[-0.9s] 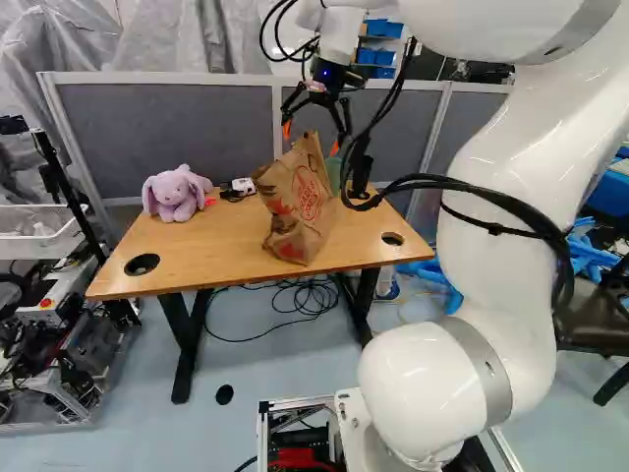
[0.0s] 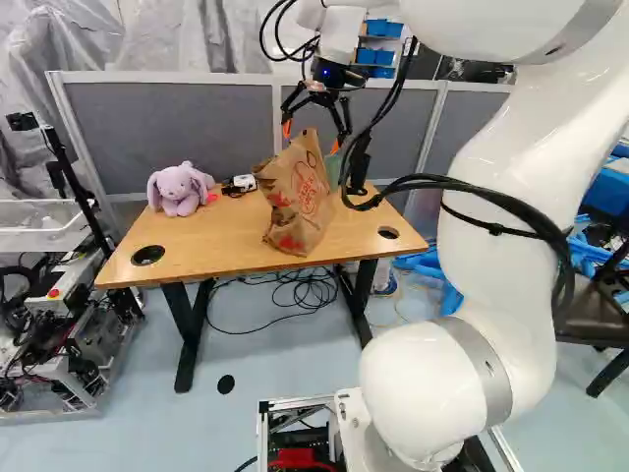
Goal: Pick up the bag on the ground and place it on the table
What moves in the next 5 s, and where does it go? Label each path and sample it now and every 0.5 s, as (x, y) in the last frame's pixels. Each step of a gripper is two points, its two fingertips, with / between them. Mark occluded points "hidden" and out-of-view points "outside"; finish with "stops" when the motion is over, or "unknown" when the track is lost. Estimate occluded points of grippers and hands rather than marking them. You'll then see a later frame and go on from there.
robot's right gripper: (289, 140)/(331, 157) (289, 140)/(331, 157) (289, 140)/(331, 157) (289, 142)/(331, 158) (292, 146)/(333, 163) (295, 153)/(335, 169) (301, 162)/(339, 177) (307, 172)/(345, 186) (314, 184)/(352, 194) (319, 194)/(358, 200) (323, 202)/(363, 205)

